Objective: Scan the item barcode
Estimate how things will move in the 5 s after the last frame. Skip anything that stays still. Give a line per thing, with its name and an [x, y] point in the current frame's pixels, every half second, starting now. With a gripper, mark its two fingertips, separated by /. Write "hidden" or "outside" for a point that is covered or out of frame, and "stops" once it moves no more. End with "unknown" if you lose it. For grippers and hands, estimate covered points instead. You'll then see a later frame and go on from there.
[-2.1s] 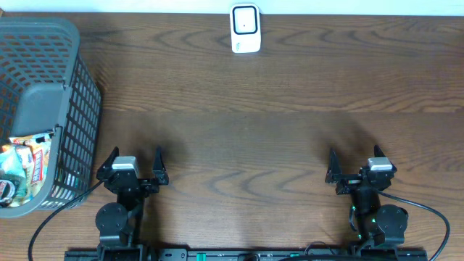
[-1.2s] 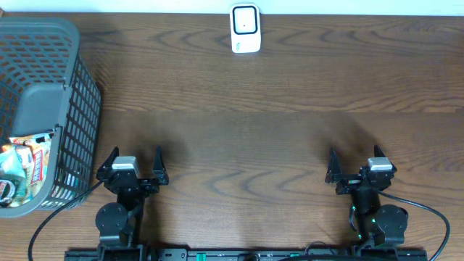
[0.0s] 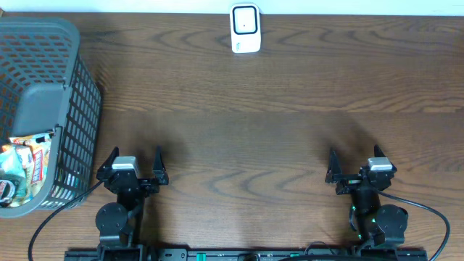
robot's left gripper: [118, 148]/[157, 148] [118, 148]/[157, 148] [118, 137]/[160, 141] [99, 135]/[152, 142] [134, 86]/[178, 108] [102, 61]/[145, 67] [69, 58]/[109, 45] outside/[25, 61] outside/[7, 94] outside/[21, 116] [23, 161]/[49, 134]

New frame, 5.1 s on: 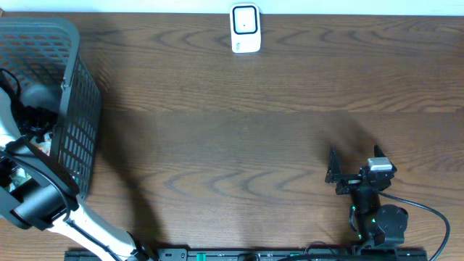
white and yellow snack bag: [32, 165] [32, 165] [32, 165] [37, 159] [48, 132] [52, 119] [52, 119] [52, 119] [52, 119] [52, 119] [42, 104]
robot's left gripper: [27, 161]/[54, 134] [41, 172]/[69, 149] [39, 166]/[53, 155] [51, 154]/[52, 153] [22, 89]/[23, 88] outside/[11, 67] [15, 116]/[46, 93] [39, 114]/[73, 102] [49, 121]/[80, 113] [54, 117]/[56, 116] [20, 90]/[23, 88]

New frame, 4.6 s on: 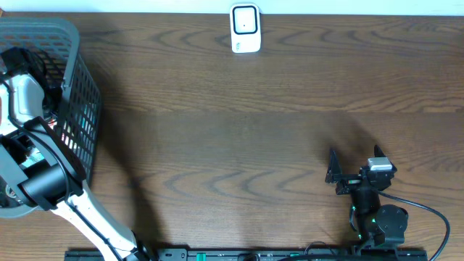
white and yellow snack bag: [52, 119] [39, 101] [26, 83] [88, 54] [182, 49] [212, 64] [242, 78] [266, 90] stops
robot's left gripper: [53, 117]/[56, 116] [6, 82]/[10, 80] outside/[3, 50] [86, 30]/[89, 29] [186, 30]/[189, 30] [245, 63]/[248, 62] [259, 79]/[269, 77] [254, 60]/[267, 58] [265, 58]/[266, 58] [271, 84]/[272, 84] [267, 84]/[268, 84]

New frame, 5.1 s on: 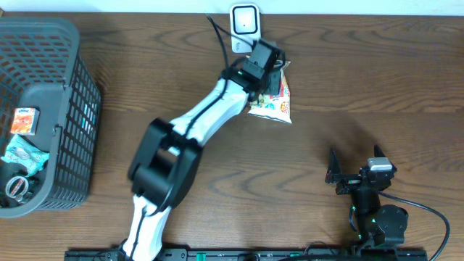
robot's left gripper: [268, 78]/[270, 79] [280, 80]/[281, 80] [274, 105]/[275, 106] [279, 50]/[281, 50] [280, 70]/[281, 71] [265, 77]/[266, 77] [276, 79]/[277, 80] [274, 106]/[275, 106] [282, 63]/[284, 63] [270, 84]/[271, 84] [267, 65]/[268, 66]

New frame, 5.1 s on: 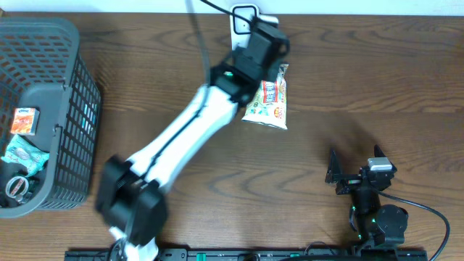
robot's left gripper: [261, 50]/[263, 50] [157, 42]/[185, 40] [139, 59]/[187, 54] [95, 58]/[144, 45] outside/[26, 69] outside outside/[14, 128] [9, 165]/[30, 140] [18, 166]/[37, 147] [28, 163]/[34, 157] [24, 151]/[25, 150]

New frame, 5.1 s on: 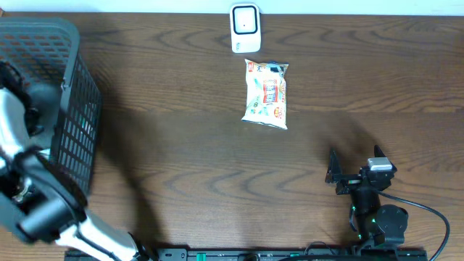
teal packet: [30, 157] [30, 157] [30, 157] hidden hidden [18, 128] [14, 118] [47, 60] [161, 49] [214, 67] [228, 86]
robot's left gripper: [17, 144]/[18, 143] outside [18, 157]/[33, 130] [35, 161]/[43, 146] [37, 156]/[38, 154] [12, 130]/[13, 126] [3, 119]/[5, 115] [44, 58]/[47, 56] [168, 53]/[171, 53] [213, 72]/[216, 72] [227, 91]/[230, 91]

